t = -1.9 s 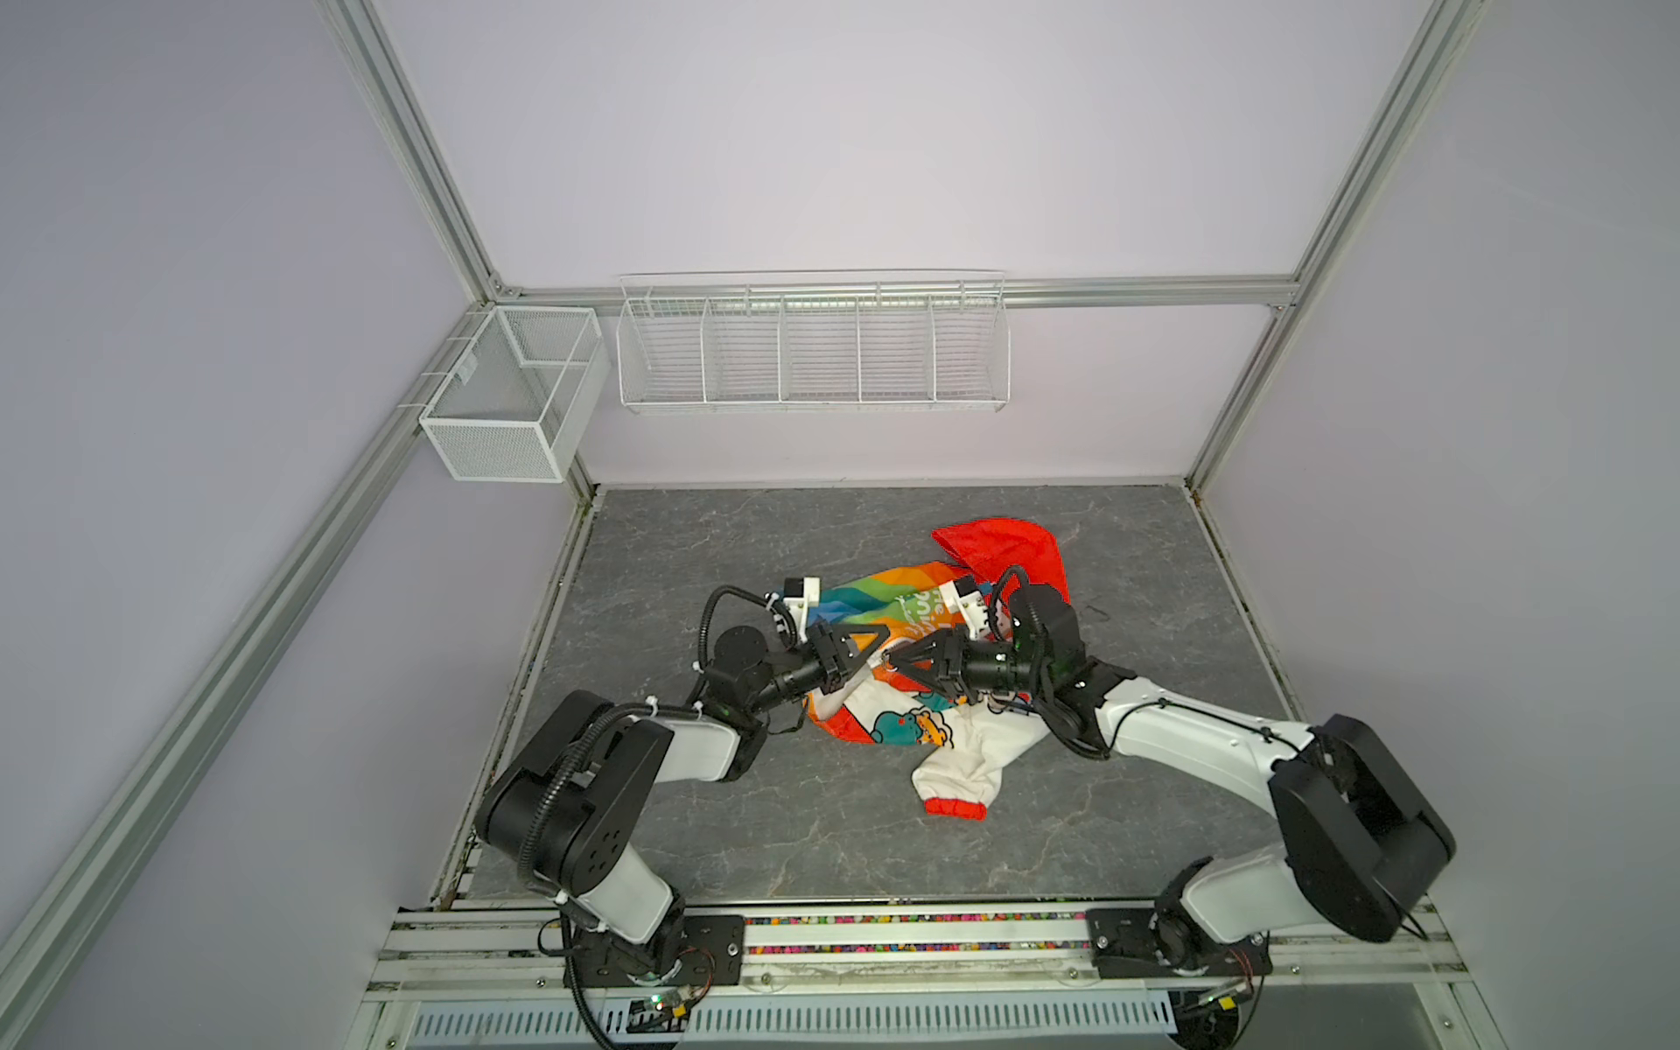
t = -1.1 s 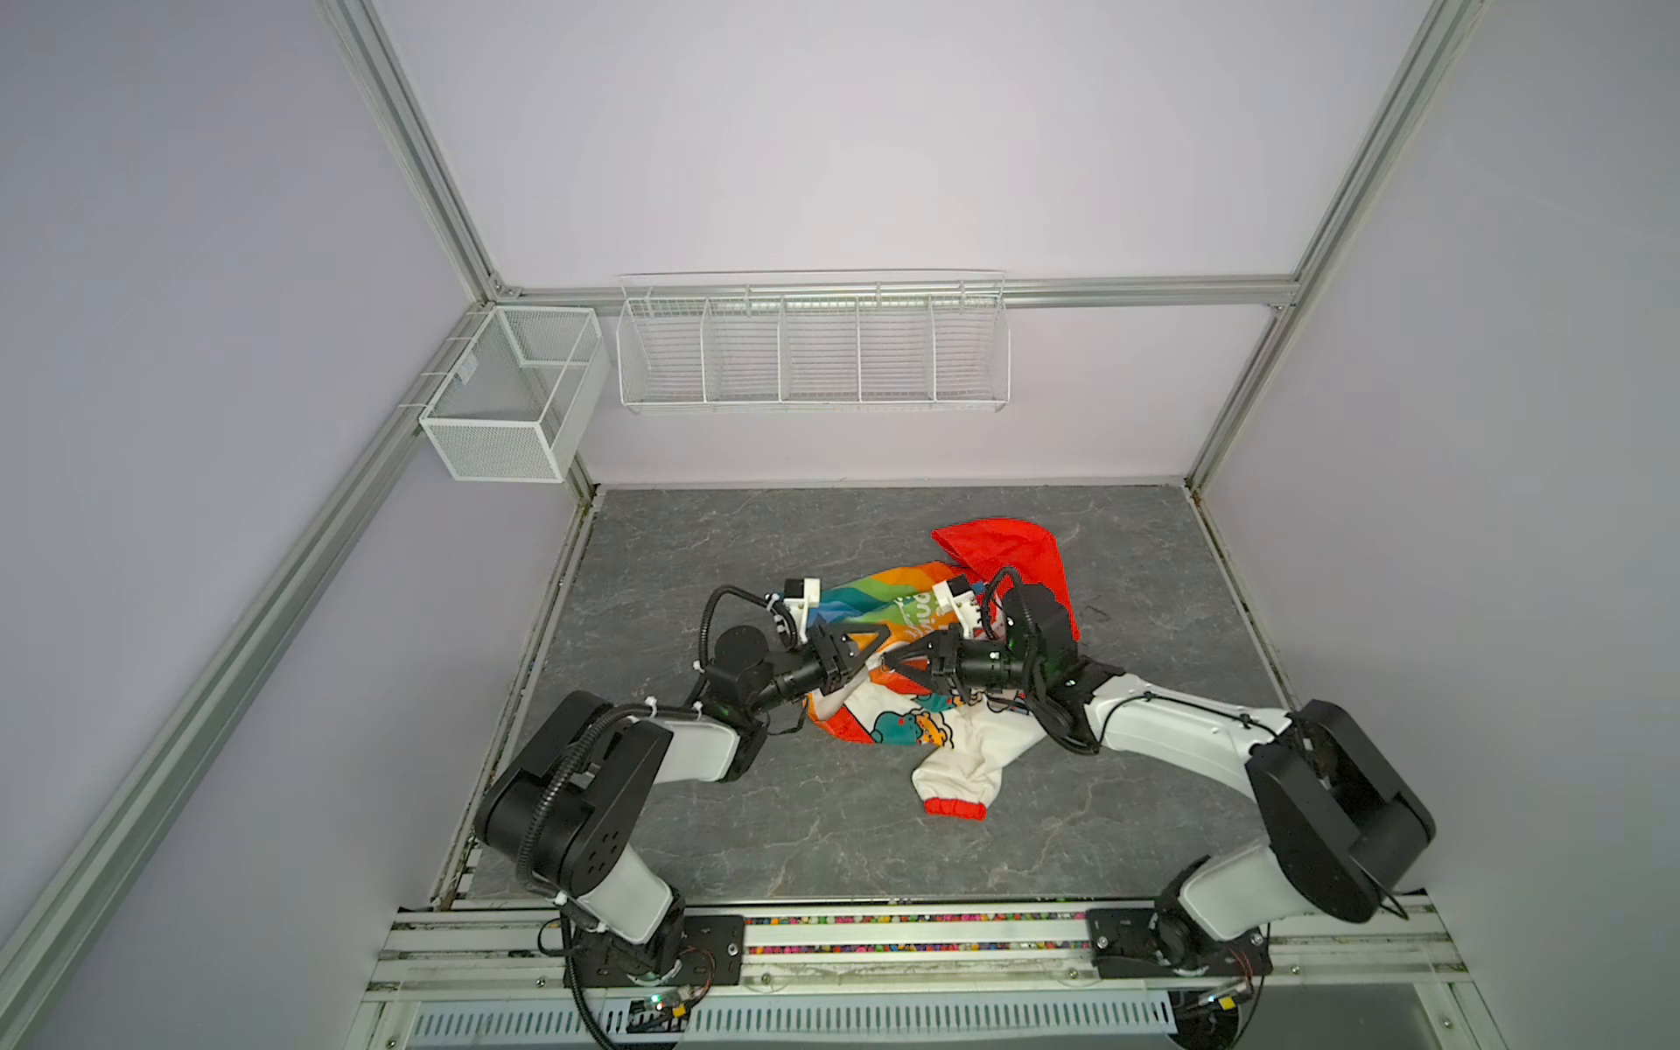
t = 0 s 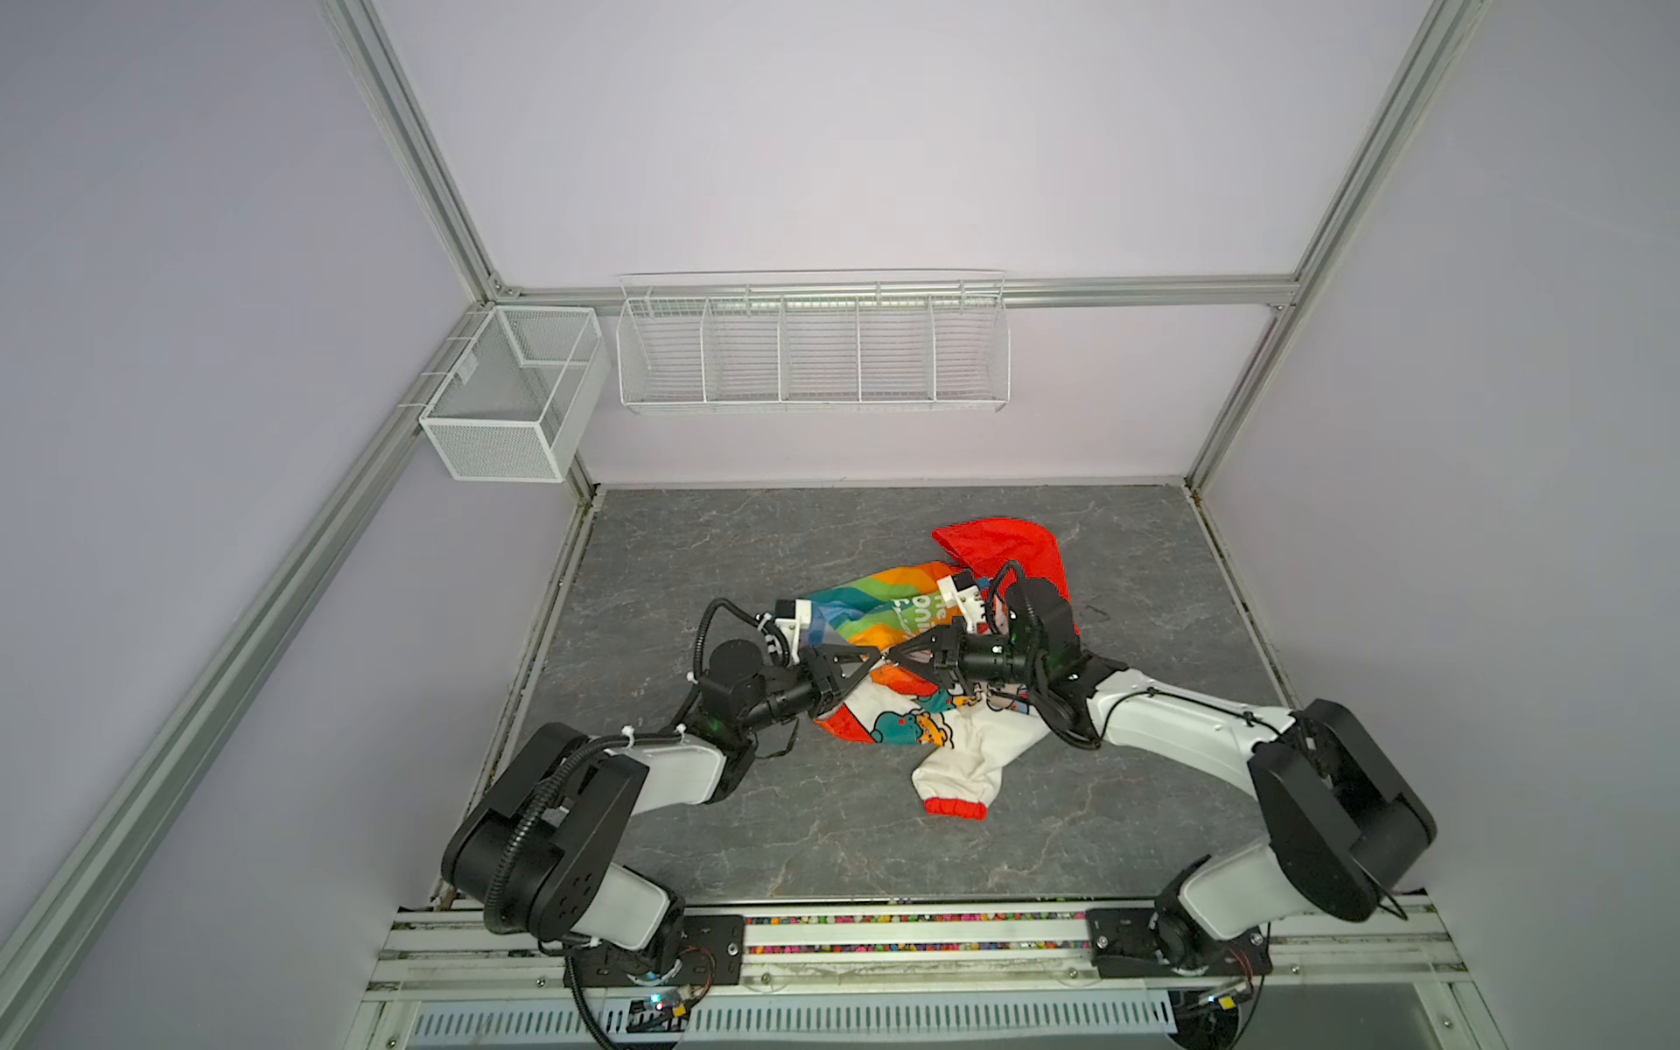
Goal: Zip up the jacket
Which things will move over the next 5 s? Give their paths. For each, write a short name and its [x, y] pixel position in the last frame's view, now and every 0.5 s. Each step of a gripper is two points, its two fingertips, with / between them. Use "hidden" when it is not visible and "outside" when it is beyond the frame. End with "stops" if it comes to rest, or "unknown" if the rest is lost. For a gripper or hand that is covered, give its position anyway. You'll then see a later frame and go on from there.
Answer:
robot's left gripper: [876, 661]/[879, 656] [877, 657]/[877, 656] [870, 660]/[871, 659] [862, 672]/[863, 671] [852, 677]/[854, 676] [846, 679]/[847, 678] [843, 675]/[844, 674] [838, 671]/[840, 670] stops
robot's right gripper: [889, 653]/[890, 654] [892, 655]/[893, 656] [903, 657]/[904, 658] [910, 659]/[912, 660] [918, 656]/[920, 657] [923, 654]/[925, 655] [925, 651]/[927, 652] [932, 649]/[934, 650] [936, 654]/[938, 655] stops

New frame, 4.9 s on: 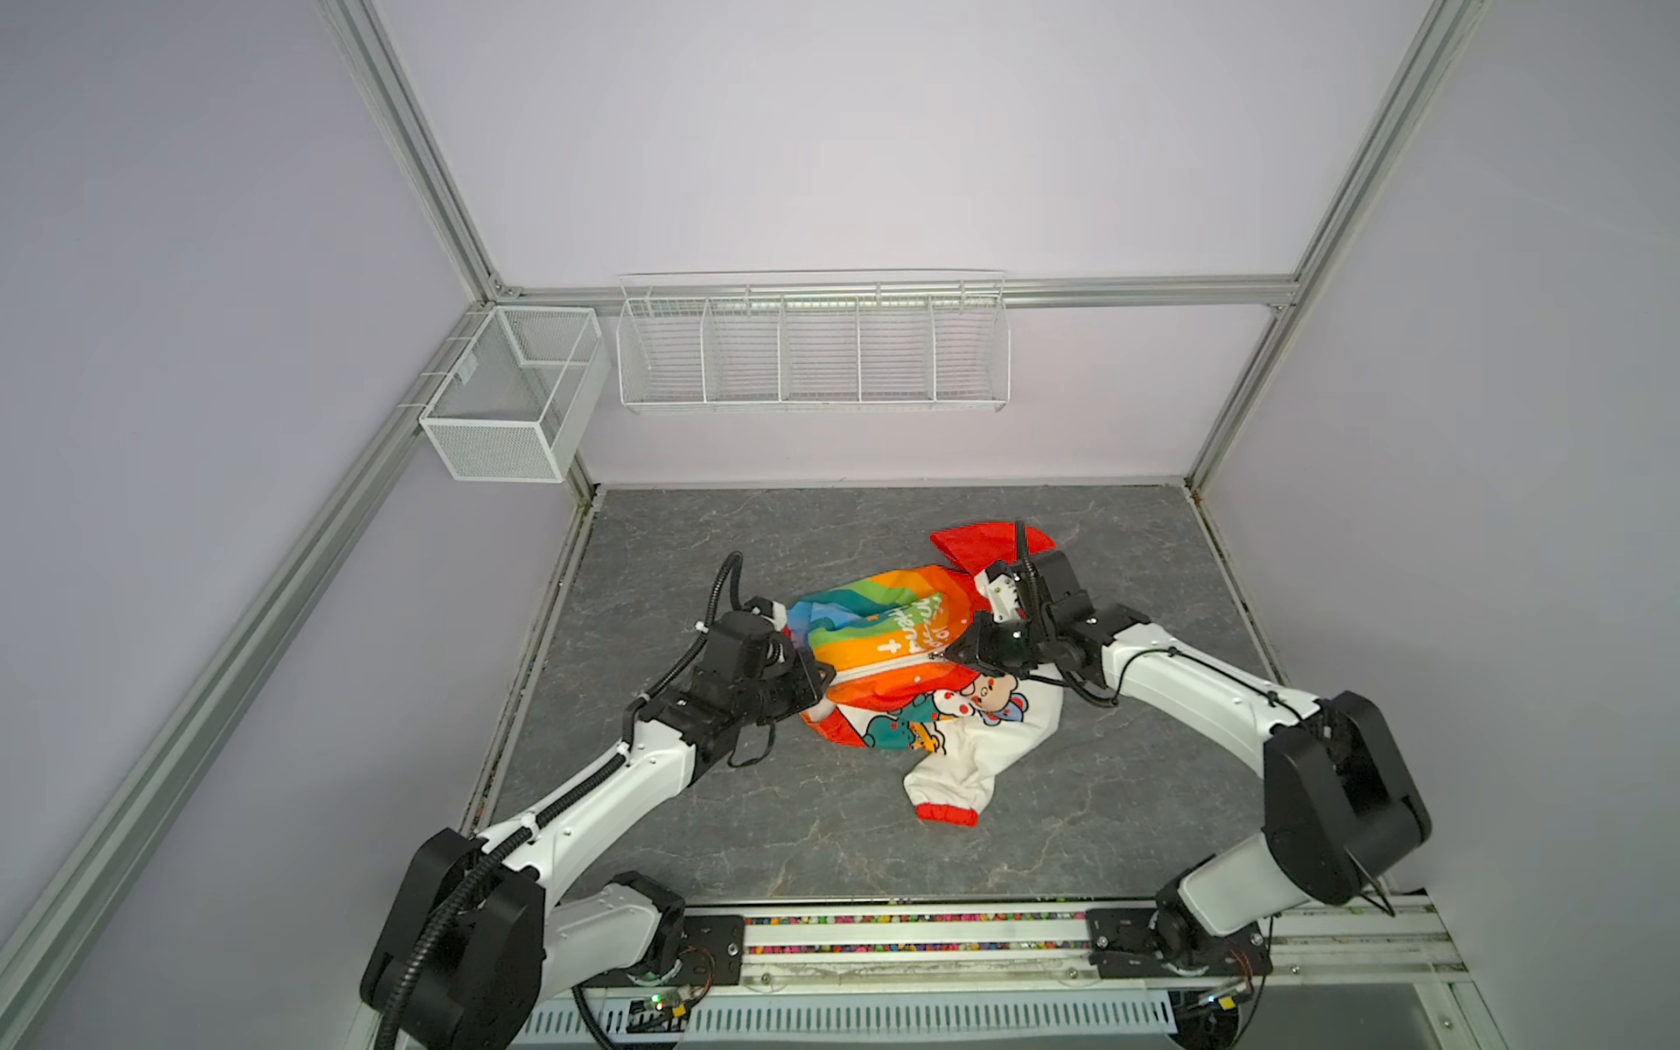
robot's right gripper: [947, 653]/[949, 654] [948, 651]/[950, 652] [951, 647]/[953, 648] [959, 645]/[961, 646] [968, 641]/[970, 642] [980, 632]/[983, 633] [997, 632]/[999, 633] [1010, 633]/[1012, 634] [1021, 631]/[1024, 632] stops

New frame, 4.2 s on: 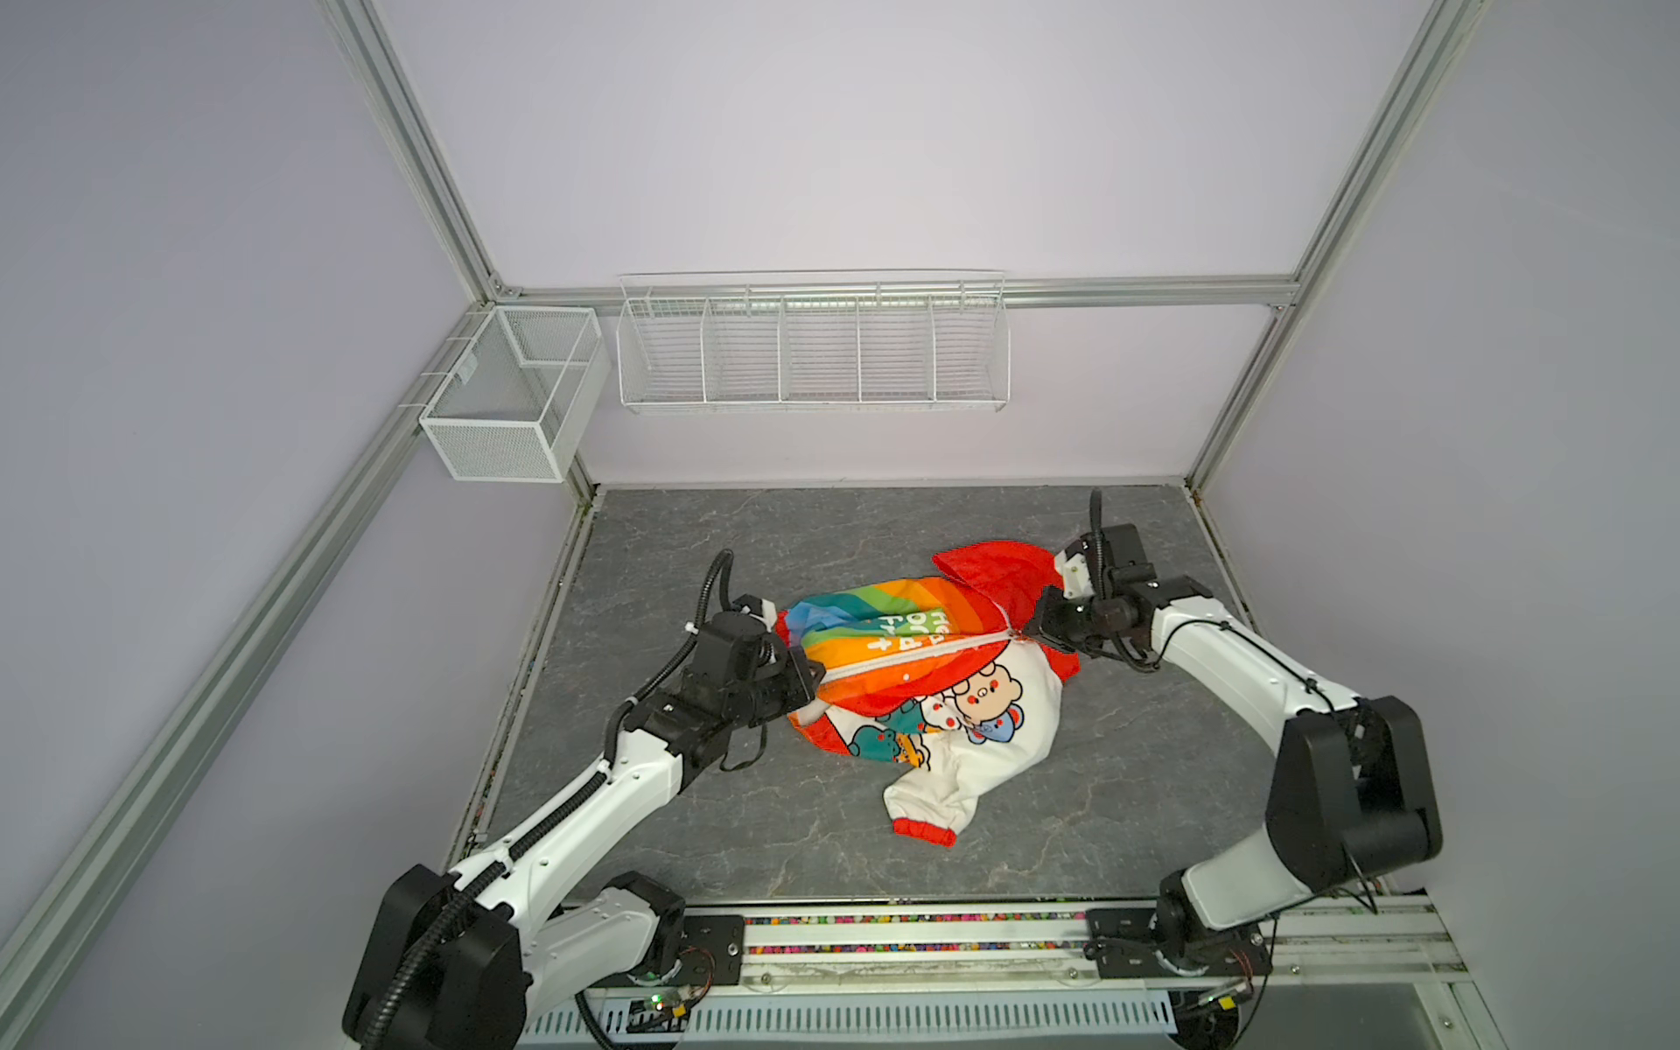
rainbow jacket with red hood: [940, 675] [935, 651] [930, 628] [931, 584] [948, 506] [937, 619] stops
robot's left gripper: [817, 672]/[820, 671] [816, 672]/[819, 671] [813, 668]/[816, 667] [819, 444]/[821, 443] [807, 496]/[810, 496] [792, 674]/[795, 673] [758, 687]/[811, 664] [712, 585]/[781, 575] [694, 551]/[767, 545] [634, 625]/[705, 602] [599, 661]/[669, 631]
robot's right gripper: [1026, 630]/[1028, 631] [1028, 632]/[1031, 633] [1021, 619]/[1023, 621] [1052, 461]/[1054, 462] [1069, 480]/[1070, 481] [1027, 671]/[1029, 672] [1028, 651]/[1061, 669] [1126, 538]/[1182, 558] [1168, 500]/[1228, 527] [1136, 585]/[1198, 602] [1144, 632]/[1208, 650]

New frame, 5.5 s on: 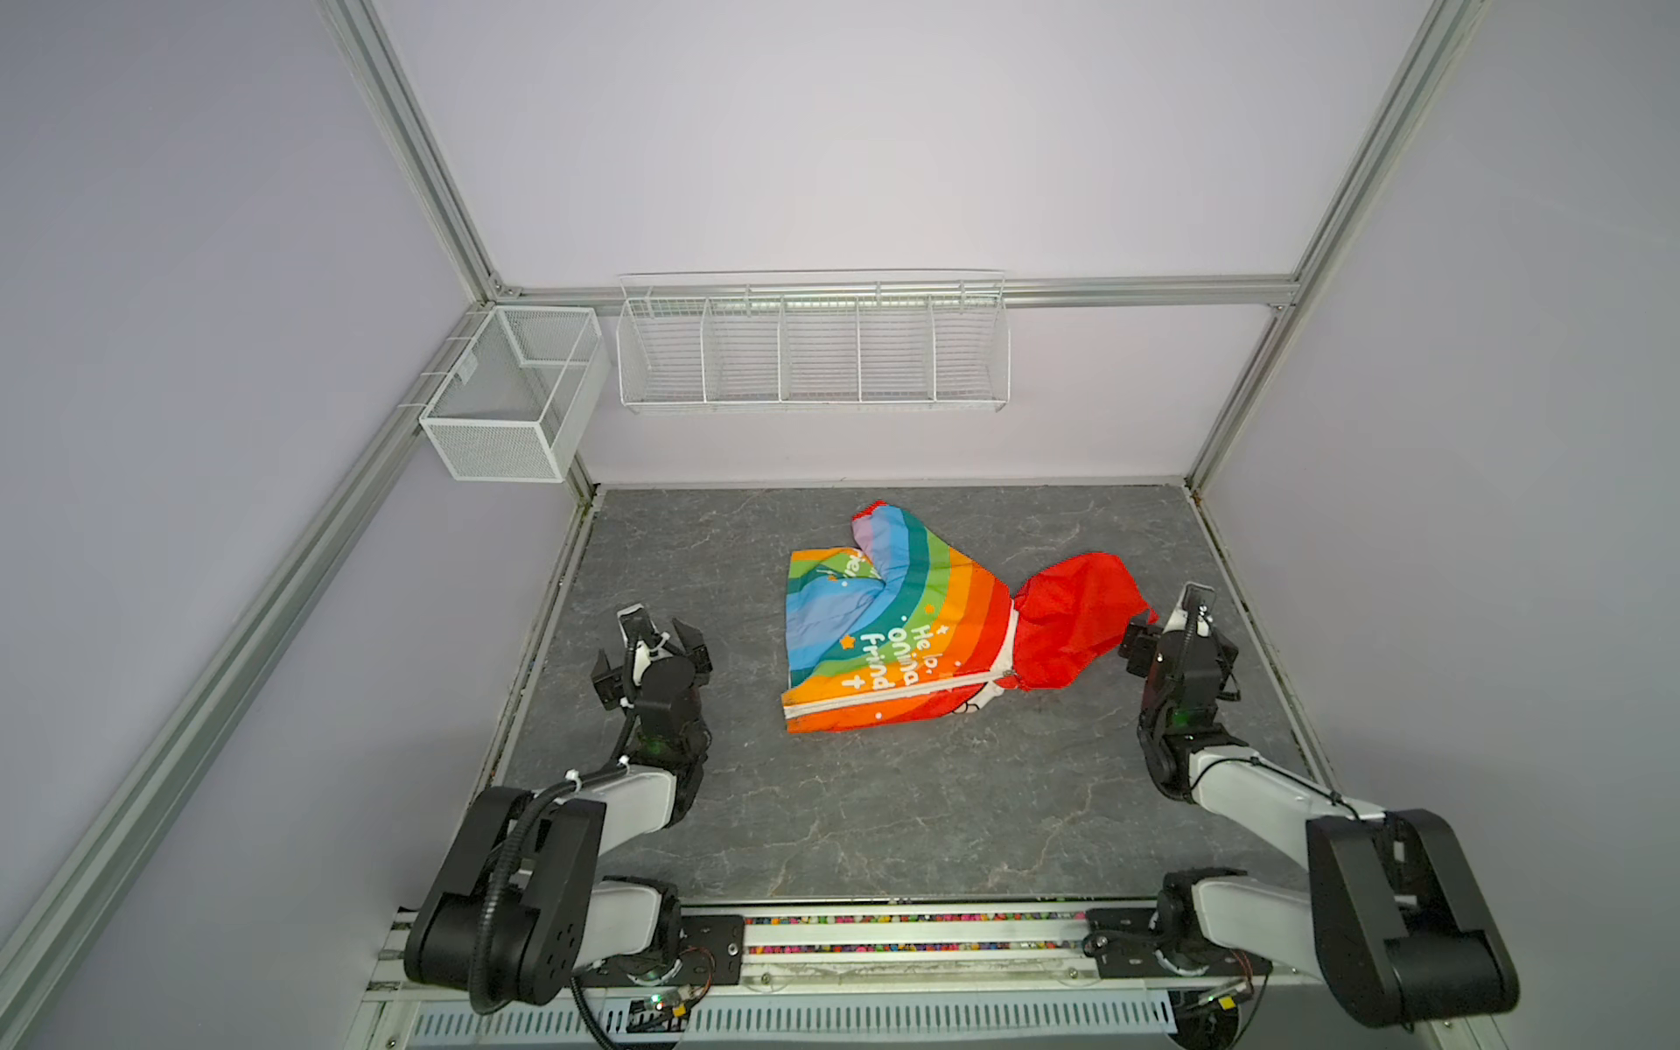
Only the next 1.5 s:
robot's right gripper: [1148, 613]/[1211, 631] [1138, 627]/[1201, 644] [1116, 613]/[1176, 622] [1107, 619]/[1165, 625]

